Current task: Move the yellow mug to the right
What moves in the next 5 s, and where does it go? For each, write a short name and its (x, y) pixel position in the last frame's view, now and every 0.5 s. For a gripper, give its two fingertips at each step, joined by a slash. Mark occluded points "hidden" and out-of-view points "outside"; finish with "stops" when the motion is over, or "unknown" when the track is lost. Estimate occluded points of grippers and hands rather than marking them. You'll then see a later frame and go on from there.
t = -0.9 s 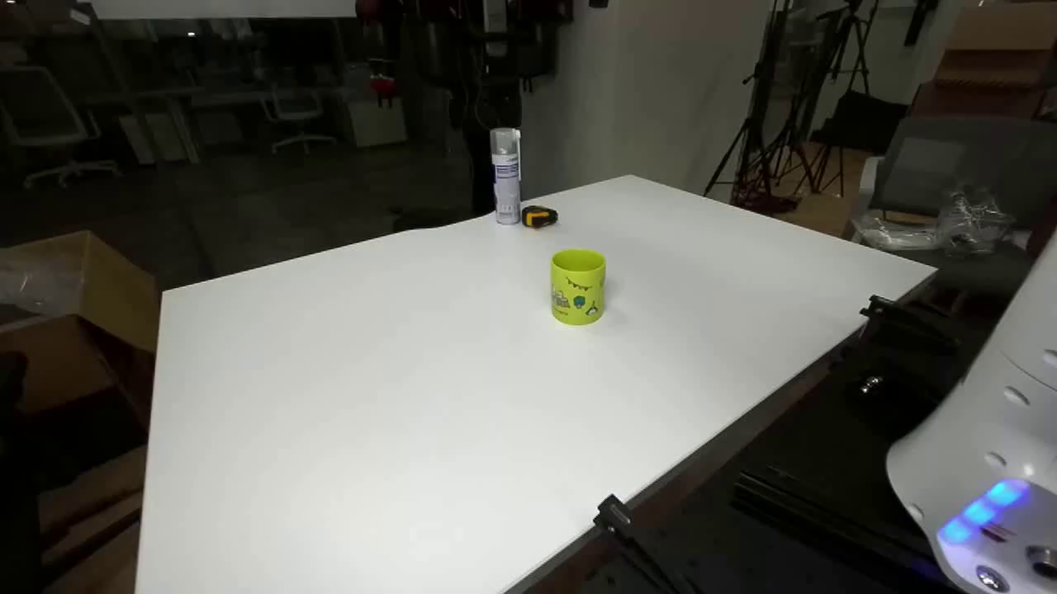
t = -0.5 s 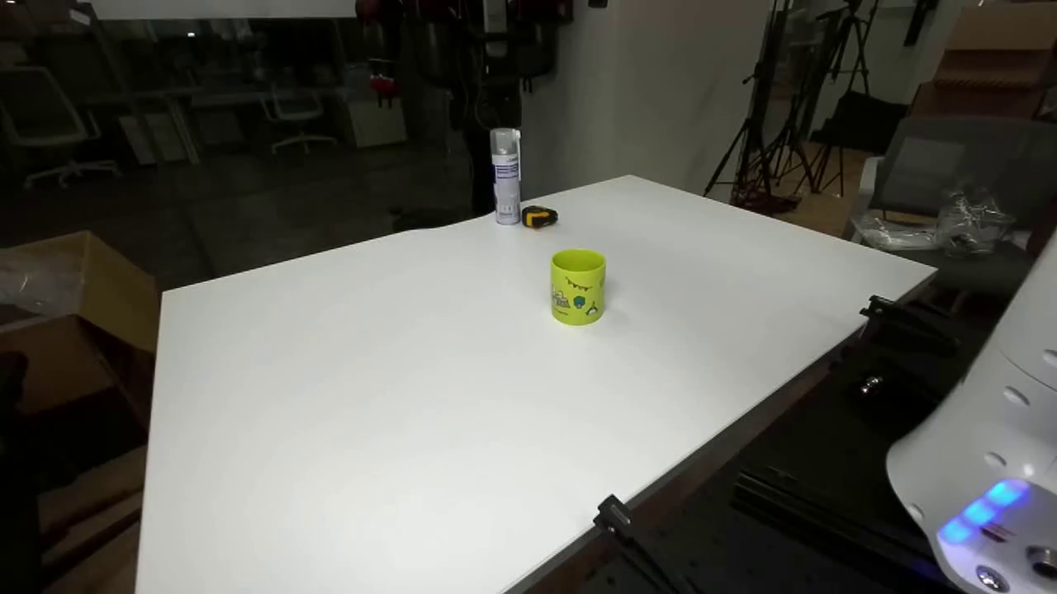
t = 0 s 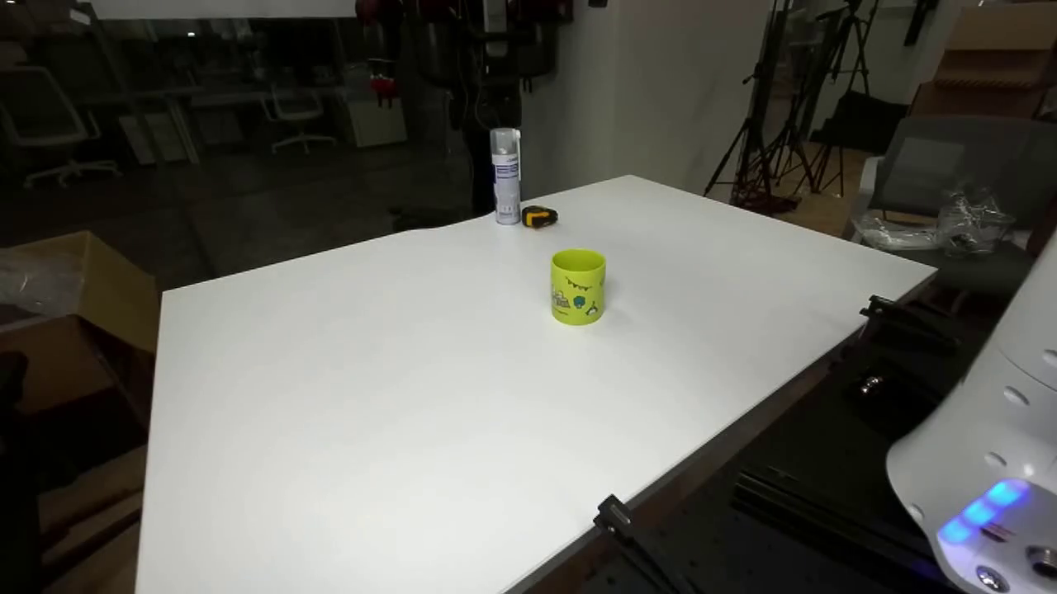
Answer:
black two-finger gripper: (598, 7)/(641, 0) (595, 13)/(642, 0) (591, 72)/(641, 58) (587, 134)/(639, 120) (590, 198)/(638, 181) (590, 231)/(633, 215) (589, 253)/(628, 238) (588, 274)/(622, 259) (590, 274)/(612, 264) (592, 274)/(601, 269) (587, 270)/(592, 267)

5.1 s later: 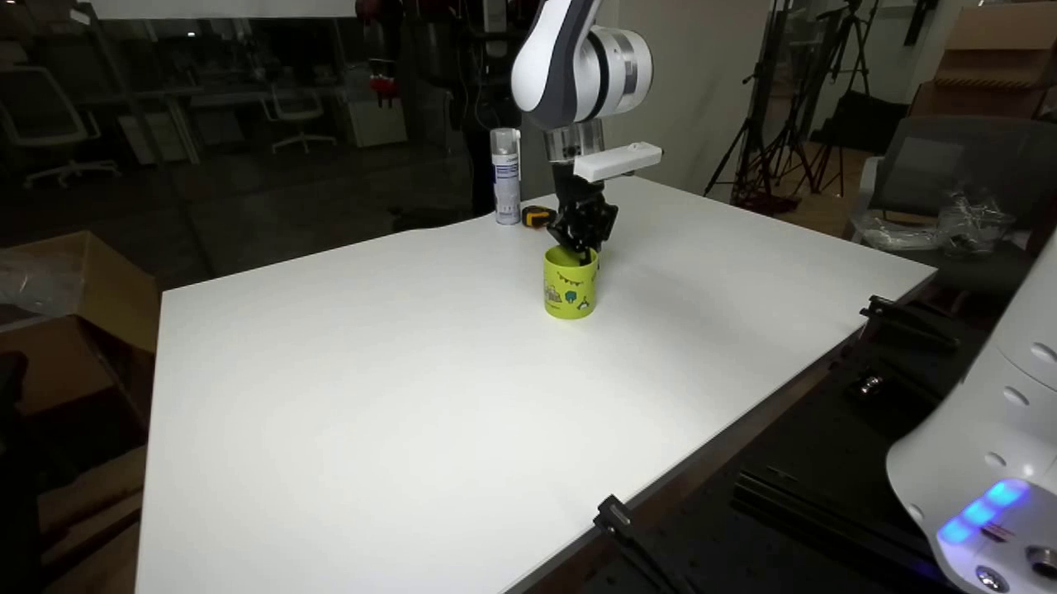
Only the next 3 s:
yellow-green patterned mug: (571, 280) (572, 251) (596, 226) stops
black two-finger gripper: (585, 269)/(590, 266) (593, 244)/(599, 243) (616, 223)/(621, 223) (619, 226)/(623, 227) (621, 229)/(624, 231) (606, 213)/(627, 219) (590, 197)/(631, 208)

